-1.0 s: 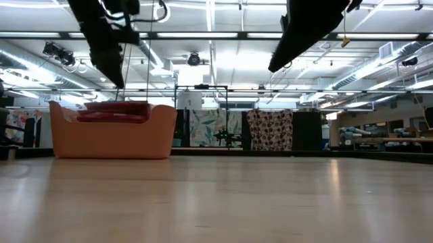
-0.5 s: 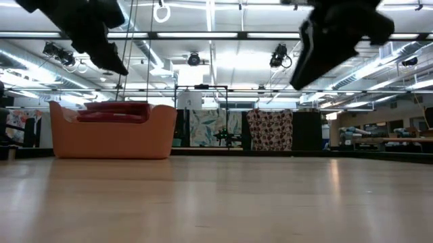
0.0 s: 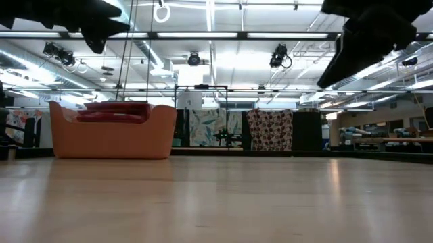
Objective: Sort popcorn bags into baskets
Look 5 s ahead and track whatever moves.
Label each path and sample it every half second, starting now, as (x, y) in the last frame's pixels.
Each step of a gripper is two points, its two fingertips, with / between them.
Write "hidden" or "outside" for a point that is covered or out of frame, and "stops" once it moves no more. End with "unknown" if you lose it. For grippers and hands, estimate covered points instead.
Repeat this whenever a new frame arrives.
robot's left gripper: (130, 28)/(124, 14) (127, 19)/outside (125, 19)/outside outside (111, 16)/outside (112, 56)/(105, 38) (110, 45)/(102, 26) stops
robot's right gripper: (320, 89)/(319, 87) (351, 58)/(346, 68) (380, 7)/(364, 34) outside (392, 3)/(371, 32) (405, 49)/(385, 74) (387, 65)/(372, 86) (353, 53)/(344, 72) (339, 41)/(333, 59) (338, 29)/(332, 45) (334, 33)/(329, 48)

